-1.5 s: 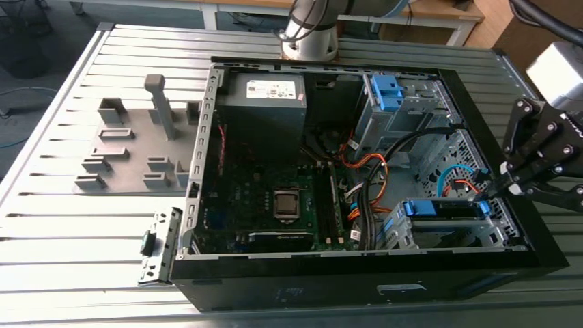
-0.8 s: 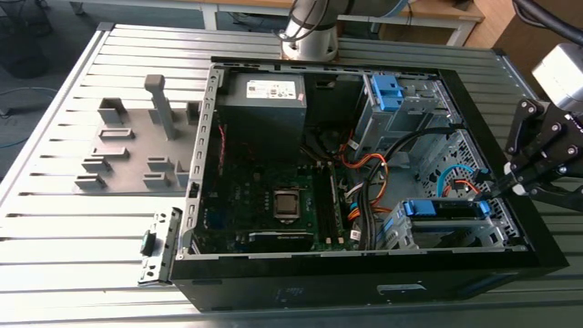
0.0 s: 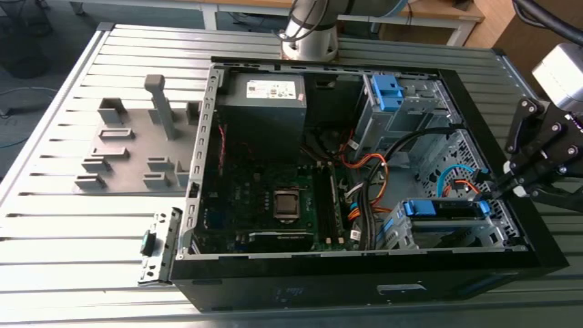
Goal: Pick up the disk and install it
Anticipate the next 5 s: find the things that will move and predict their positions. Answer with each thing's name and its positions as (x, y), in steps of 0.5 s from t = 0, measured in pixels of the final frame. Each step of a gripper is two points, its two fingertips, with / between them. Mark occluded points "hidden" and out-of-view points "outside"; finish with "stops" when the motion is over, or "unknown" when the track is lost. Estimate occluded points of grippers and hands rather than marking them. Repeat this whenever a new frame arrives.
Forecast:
gripper: (499, 189)/(501, 195) (496, 182)/(505, 202) (495, 180)/(506, 204) (495, 181)/(506, 206) (489, 181)/(500, 205) (483, 182)/(494, 205) (477, 181)/(488, 204) (474, 179)/(484, 201) (471, 177)/(481, 198) (468, 174)/(478, 195) (468, 174)/(477, 195)

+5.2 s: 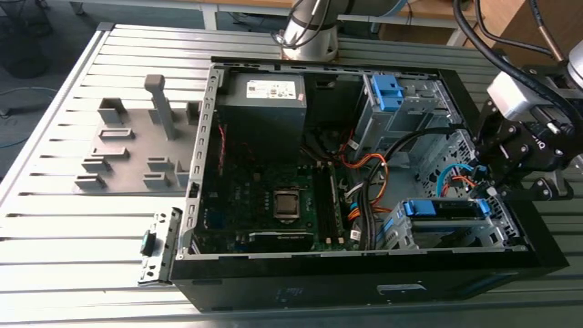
gripper: (468, 173)/(477, 194) (470, 180)/(474, 188) (470, 181)/(473, 187) (470, 181)/(473, 187) (464, 183)/(467, 189) (461, 188)/(464, 194) (462, 193)/(465, 200) (463, 196)/(466, 202) stops

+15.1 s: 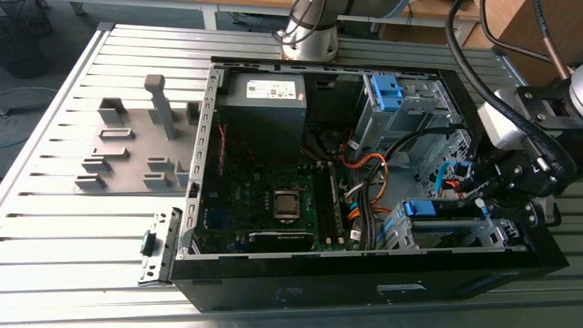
gripper: (462, 190)/(467, 203) (463, 193)/(466, 199) (471, 196)/(471, 196) (477, 192)/(477, 192) (485, 186)/(485, 186) (491, 183)/(491, 183) (492, 181)/(493, 182) (493, 181)/(493, 181) (492, 179)/(494, 184) (489, 172)/(497, 191) (491, 166)/(501, 191)

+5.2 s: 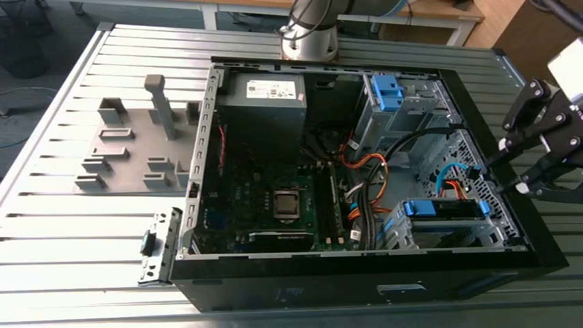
gripper: (493, 163)/(503, 188) (487, 156)/(497, 180) (478, 153)/(488, 177) (474, 157)/(483, 181) (471, 160)/(480, 184) (471, 160)/(480, 184) (472, 166)/(477, 179) stops

